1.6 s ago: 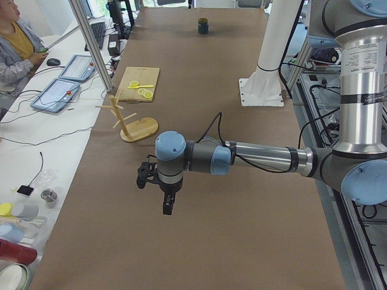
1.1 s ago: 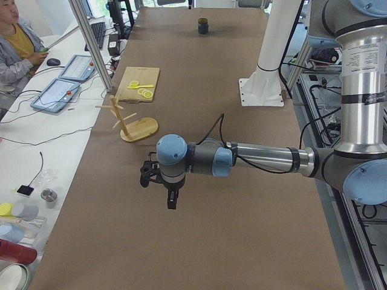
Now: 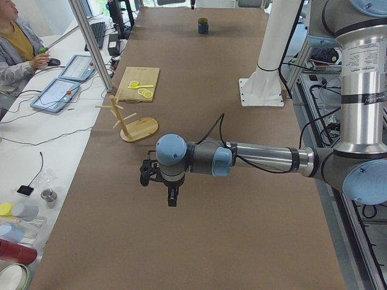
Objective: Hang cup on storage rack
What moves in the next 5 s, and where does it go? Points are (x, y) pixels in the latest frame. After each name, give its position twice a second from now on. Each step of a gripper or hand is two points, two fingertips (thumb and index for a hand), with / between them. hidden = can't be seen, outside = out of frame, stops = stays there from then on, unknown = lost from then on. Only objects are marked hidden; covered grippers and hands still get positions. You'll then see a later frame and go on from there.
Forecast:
dark teal cup with yellow interior: (203, 26) (203, 26) (203, 26) (203, 26) (203, 26) (203, 26) (199, 26) (193, 26) (187, 29) (186, 48) (191, 72)
human hand: (47, 54)/(50, 57) (53, 64)/(57, 61) (54, 66)/(58, 61) (54, 65)/(58, 61) (53, 66)/(57, 62) (47, 56)/(52, 59) stops
robot's right gripper: (193, 9)/(193, 4) (199, 8)/(198, 3) (200, 10)/(199, 5) (201, 15)/(200, 10) (203, 19)/(202, 15) (202, 22)/(201, 18) (199, 21)/(199, 21) (192, 21)/(192, 20) (184, 26)/(184, 26) (183, 47)/(183, 47) (188, 65)/(188, 65)

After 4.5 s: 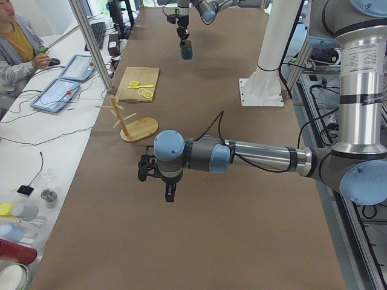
dark teal cup with yellow interior: (186, 50) (191, 75) (192, 84) stops
robot's left gripper: (171, 197)/(174, 175) (171, 196)/(173, 174) (171, 195)/(174, 173) (171, 193)/(174, 171) (167, 173)/(172, 153) (165, 141)/(172, 123) (164, 112)/(175, 99) (176, 97)/(188, 87) (188, 92)/(200, 84) (193, 95)/(205, 89) (194, 95)/(205, 89)
robot's right gripper: (184, 49)/(183, 49) (188, 67)/(188, 67) (189, 79)/(188, 79) (189, 81)/(188, 80) (187, 75)/(182, 71) (179, 49)/(175, 45) (180, 29)/(177, 26) (186, 23)/(183, 19) (189, 20)/(187, 16) stops

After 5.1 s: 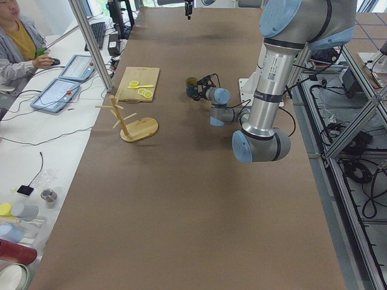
dark teal cup with yellow interior: (192, 87) (192, 86) (192, 85) (187, 82) (176, 78) (165, 75) (154, 73) (142, 78) (133, 81) (129, 80) (125, 79)
human hand: (50, 59)/(54, 61) (50, 59)/(54, 61) (50, 59)/(54, 61) (50, 59)/(54, 61) (52, 61)/(56, 61) (53, 63)/(57, 61) stops
robot's left gripper: (194, 95)/(205, 89) (193, 94)/(202, 89) (196, 91)/(198, 90) (196, 84)/(199, 82) (191, 76)/(193, 74) (176, 74)/(178, 71) (164, 77)/(164, 74) (149, 80)/(148, 77) (143, 78)/(142, 74) (140, 77)/(138, 74) (134, 78)/(132, 76)

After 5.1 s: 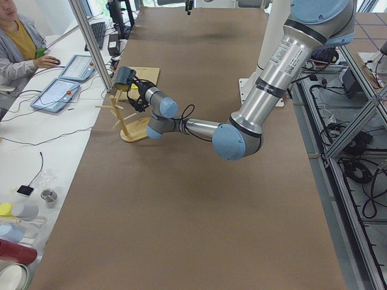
dark teal cup with yellow interior: (124, 79) (122, 82) (122, 85) (122, 89) (122, 93) (123, 96) stops
robot's left gripper: (133, 79)/(131, 76) (131, 82)/(128, 79) (129, 88)/(126, 87) (129, 91)/(126, 89) (129, 93)/(126, 92) (130, 95)/(127, 94) (134, 99)/(124, 94) (143, 103)/(133, 96) (148, 110)/(143, 97) (146, 127)/(149, 110) (136, 152)/(144, 133)

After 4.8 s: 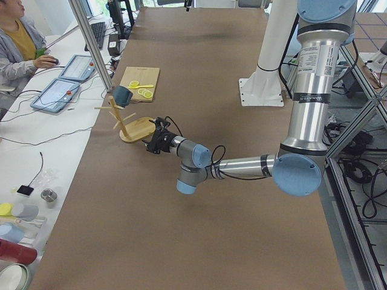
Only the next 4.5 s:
robot's left gripper: (141, 143)/(148, 125) (131, 168)/(140, 150) (124, 184)/(133, 165) (124, 181)/(132, 160) (137, 176)/(144, 155) (148, 187)/(153, 166) (164, 204)/(167, 182) (175, 213)/(177, 191) stops
robot's right gripper: (187, 11)/(185, 7) (187, 10)/(185, 6) (187, 10)/(185, 6) (187, 10)/(185, 6) (187, 10)/(185, 6) (188, 8)/(186, 3) (190, 3)/outside (191, 3)/outside (192, 5)/(191, 0) (194, 6)/(192, 2)

